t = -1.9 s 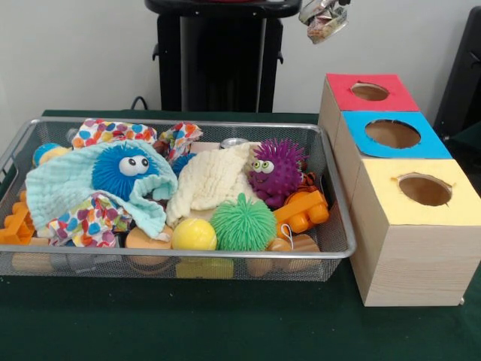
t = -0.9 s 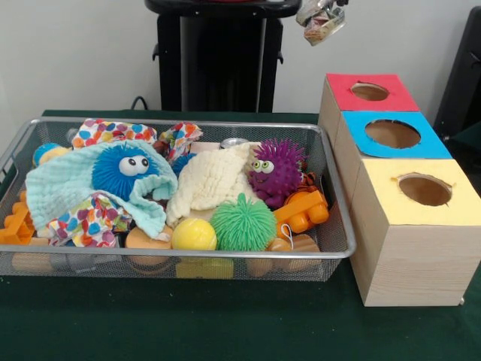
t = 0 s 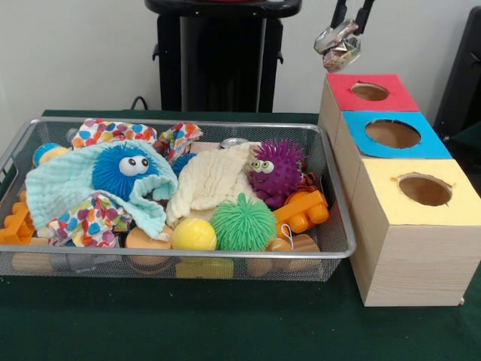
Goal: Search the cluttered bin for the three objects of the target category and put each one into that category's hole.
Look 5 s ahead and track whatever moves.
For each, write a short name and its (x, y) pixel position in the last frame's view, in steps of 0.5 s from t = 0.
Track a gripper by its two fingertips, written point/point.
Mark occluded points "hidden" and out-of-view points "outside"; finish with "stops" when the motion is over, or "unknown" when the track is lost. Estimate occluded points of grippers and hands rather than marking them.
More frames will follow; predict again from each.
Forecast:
crushed silver can: (338, 47) (348, 61) (365, 69) (386, 75) (392, 83) (387, 90) (386, 95) (400, 97) (400, 122) hidden hidden
gripper: (347, 32)/(338, 30) (358, 48)/(350, 47) (372, 53)/(364, 52) (394, 59)/(385, 58) (401, 67)/(392, 66) (395, 76)/(386, 74) (393, 81)/(384, 79) (409, 82)/(400, 81) (426, 82)/(401, 78) (423, 80)/(395, 75) (423, 79)/(395, 74)

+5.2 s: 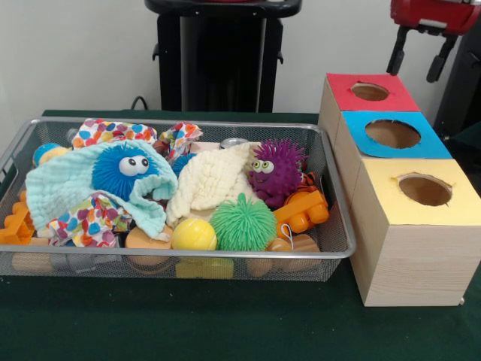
gripper: (421, 78)/(393, 74) (381, 88)/(350, 83) (349, 104)/(318, 99) (366, 108)/(335, 105) (366, 117)/(336, 116) (349, 64)/(320, 63) (314, 38)/(285, 37) (295, 39)/(269, 38) (284, 56)/(258, 56) (273, 69)/(249, 70) (261, 82)/(238, 84)

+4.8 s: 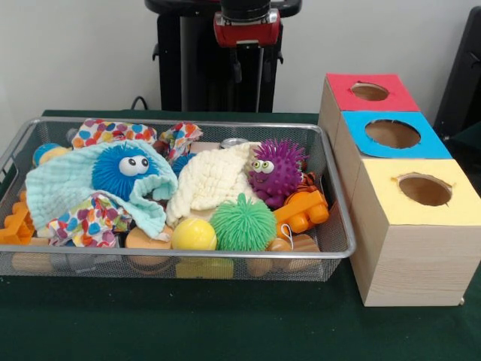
gripper: (263, 79)/(240, 80) (264, 88)/(242, 91) (269, 91)/(247, 94) (266, 95)/(244, 99) (255, 111)/(232, 114) (252, 126)/(229, 130) (256, 137)/(233, 141) (258, 143)/(235, 147) (256, 144)/(234, 148) (249, 144)/(227, 149) (251, 144)/(228, 149)

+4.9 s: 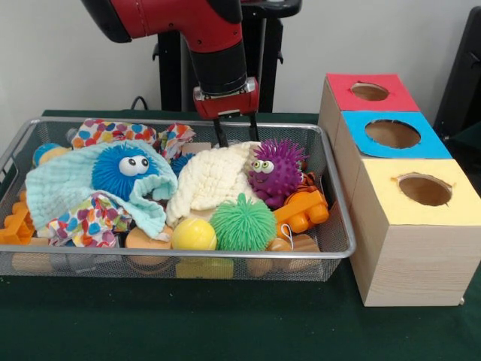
black can with silver top: (228, 156) (228, 156) (228, 156) (227, 156) (226, 156) (221, 151) (217, 144) (215, 130) (222, 141) (227, 151) (231, 151)
gripper: (249, 144)/(227, 149) (253, 145)/(231, 150) (253, 146)/(230, 150) (241, 150)/(236, 151) (241, 150)/(236, 151) (235, 145)/(233, 145) (230, 134)/(229, 134) (226, 123)/(226, 123) (231, 90)/(231, 90) (250, 68)/(250, 68) (255, 71)/(255, 71)

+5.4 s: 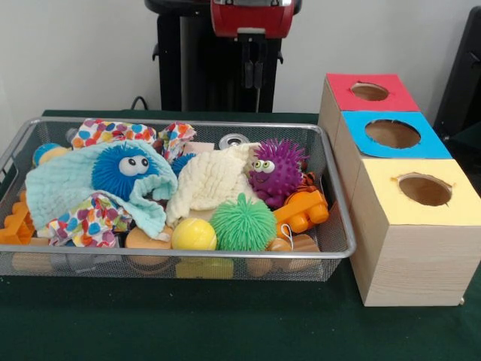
gripper: (250, 86)/(250, 86) (252, 88)/(252, 88) (268, 89)/(239, 89) (270, 108)/(242, 109) (276, 125)/(249, 127) (261, 127)/(235, 129) (249, 127)/(224, 129) (263, 128)/(239, 131) (268, 136)/(244, 140) (270, 139)/(247, 143) (270, 139)/(247, 144)

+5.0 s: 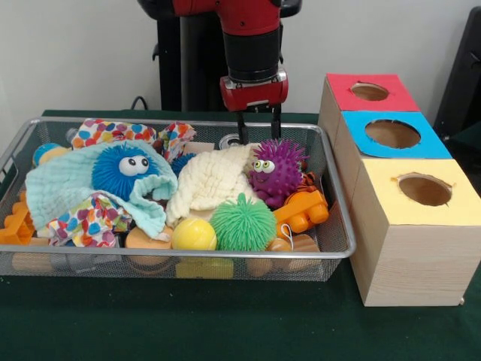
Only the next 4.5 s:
gripper: (270, 139)/(247, 144) (262, 140)/(239, 144) (257, 139)/(233, 143) (258, 139)/(235, 143) (256, 136)/(232, 140) (248, 135)/(224, 138) (242, 132)/(221, 136) (242, 136)/(221, 140) (242, 137)/(221, 140) (234, 132)/(212, 135)

